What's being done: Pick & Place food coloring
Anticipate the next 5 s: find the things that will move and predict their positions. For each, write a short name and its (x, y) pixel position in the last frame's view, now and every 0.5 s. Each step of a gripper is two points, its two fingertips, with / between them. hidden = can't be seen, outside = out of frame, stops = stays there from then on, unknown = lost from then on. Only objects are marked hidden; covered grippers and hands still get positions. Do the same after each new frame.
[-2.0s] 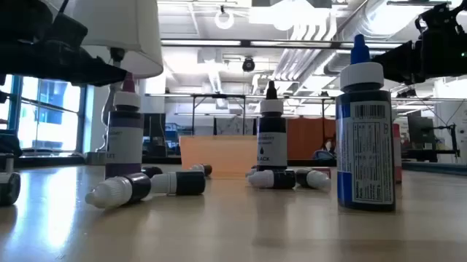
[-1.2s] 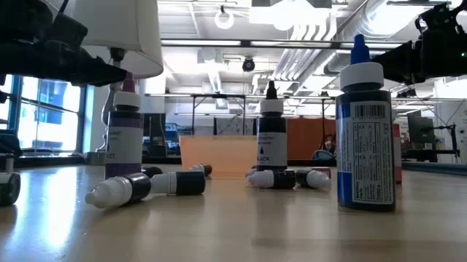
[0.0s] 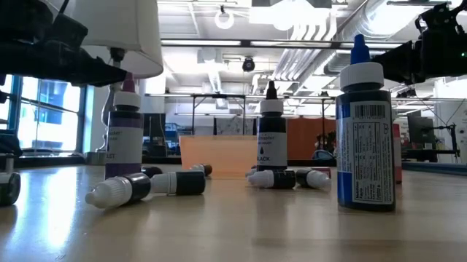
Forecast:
robot's left gripper: (133, 75)/(127, 73) (133, 75)/(127, 73) (133, 75)/(127, 72) (133, 75)/(127, 72) (133, 75)/(127, 72) (133, 75)/(127, 73) (133, 75)/(127, 73) (133, 75)/(127, 73) (133, 75)/(127, 73) (133, 83)/(127, 81) (133, 87)/(127, 85)

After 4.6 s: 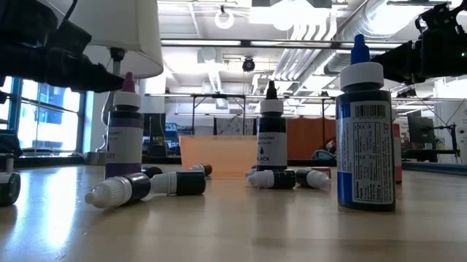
red food coloring bottle: (390, 143) (390, 143) (390, 143) (390, 143) (390, 143) (390, 143) (364, 114) (330, 77) (277, 94) hidden hidden
orange plastic container: (228, 156) (228, 156) (228, 156) (228, 156) (228, 156) (228, 156) (228, 156) (228, 156) (228, 156) (238, 156) (245, 156)
robot's left gripper: (133, 84)/(127, 83) (133, 87)/(127, 85) (131, 83)/(124, 74) (134, 80)/(133, 69) (133, 43)/(126, 25) (131, 31)/(122, 13) (131, 30)/(122, 13) (129, 25)/(121, 7) (127, 20)/(119, 1) (128, 22)/(120, 4) (130, 27)/(122, 9)
robot's right gripper: (362, 67)/(362, 69) (362, 55)/(361, 64) (374, 71)/(382, 76) (363, 66)/(367, 71) (367, 44)/(358, 55) (368, 76)/(357, 83) (366, 117)/(357, 119) (329, 67)/(327, 71) (254, 81)/(259, 83) (249, 122)/(255, 121) (253, 131)/(261, 131)

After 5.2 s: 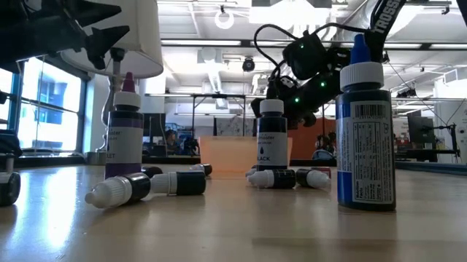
black food coloring bottle: (271, 135) (271, 135) (271, 135) (271, 135) (267, 130) (266, 112) (272, 128) (274, 143) stops
robot's left gripper: (130, 27)/(122, 9) (130, 27)/(122, 9) (130, 27)/(122, 9) (130, 27)/(122, 9) (130, 27)/(122, 9) (130, 27)/(122, 9) (130, 27)/(122, 9) (130, 27)/(122, 9) (130, 27)/(122, 9) outside outside
robot's right gripper: (254, 129)/(264, 128) (254, 40)/(253, 50) (252, 72)/(243, 78) (249, 105)/(244, 107) (247, 105)/(244, 107) (248, 68)/(253, 67) (261, 114)/(266, 113) (263, 126)/(269, 125) (259, 105)/(266, 104) (267, 9)/(269, 17) outside/(275, 8)

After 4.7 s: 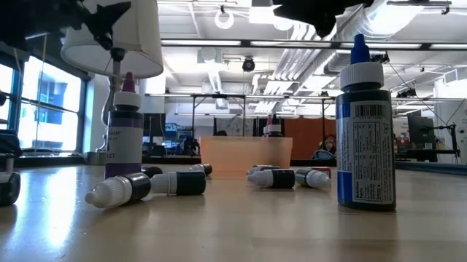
violet food coloring bottle: (125, 135) (125, 135) (125, 135) (125, 135) (125, 136) (127, 133) (149, 108) (215, 64) (256, 94) (280, 118) (276, 130)
robot's left gripper: (132, 5)/outside (151, 4)/outside (151, 45)/(138, 32) (146, 97)/(136, 88) (143, 106)/(134, 98) (141, 109)/(132, 103) (162, 83)/(159, 75) (224, 48)/(229, 41) (269, 84)/(276, 81) (282, 103)/(289, 101) (276, 114)/(284, 113)
robot's right gripper: (273, 1)/(273, 10) outside/(275, 8) outside/(275, 7) outside/(275, 7) outside/(275, 7) outside/(275, 7) outside/(275, 7) (305, 12)/(305, 21) (342, 60)/(345, 64) (341, 53)/(344, 58) (340, 51)/(342, 56)

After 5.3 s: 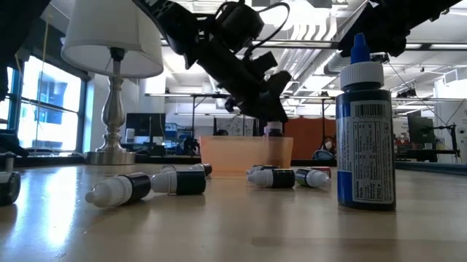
blue food coloring bottle: (364, 129) (364, 129) (364, 129) (364, 129) (364, 129) (362, 129) (342, 117) (262, 57) (249, 72) (252, 105) (249, 104)
robot's left gripper: (279, 122)/(288, 121) (283, 98)/(292, 94) (237, 29)/(240, 20) (160, 25)/(155, 12) (159, 4)/outside outside outside outside (165, 5)/outside (163, 11)/outside (163, 11)/outside
robot's right gripper: (338, 47)/(340, 53) (337, 47)/(340, 52) (328, 40)/(327, 47) outside (362, 30)/(326, 45) (358, 68)/(326, 79) (346, 92)/(323, 97) (244, 15)/(250, 18) (238, 90)/(244, 91) (244, 101)/(250, 101) (241, 99)/(246, 100)

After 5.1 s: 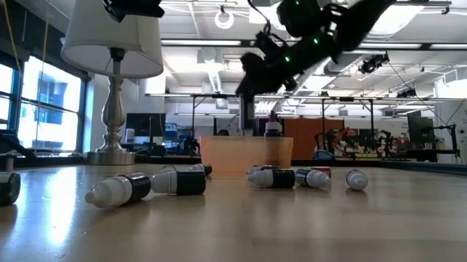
blue food coloring bottle: (247, 102) (240, 99) (241, 117) (247, 137) (249, 145) stops
robot's left gripper: (163, 12)/outside (160, 17)/(156, 7) (162, 18)/(161, 9) (162, 20)/(160, 11) (161, 20)/(160, 11) (161, 21)/(159, 12) (157, 26)/(155, 19) (150, 92)/(151, 87) (189, 146)/(197, 144) (197, 153)/(205, 148) (198, 174)/(206, 172)
robot's right gripper: (236, 90)/(241, 91) (233, 70)/(232, 74) (232, 105)/(230, 108) (242, 115)/(239, 119) (238, 131)/(236, 134) (237, 121)/(236, 125) (250, 59)/(247, 65) (299, 60)/(288, 74) (324, 147)/(320, 148) (319, 150)/(316, 150) (308, 138)/(306, 138)

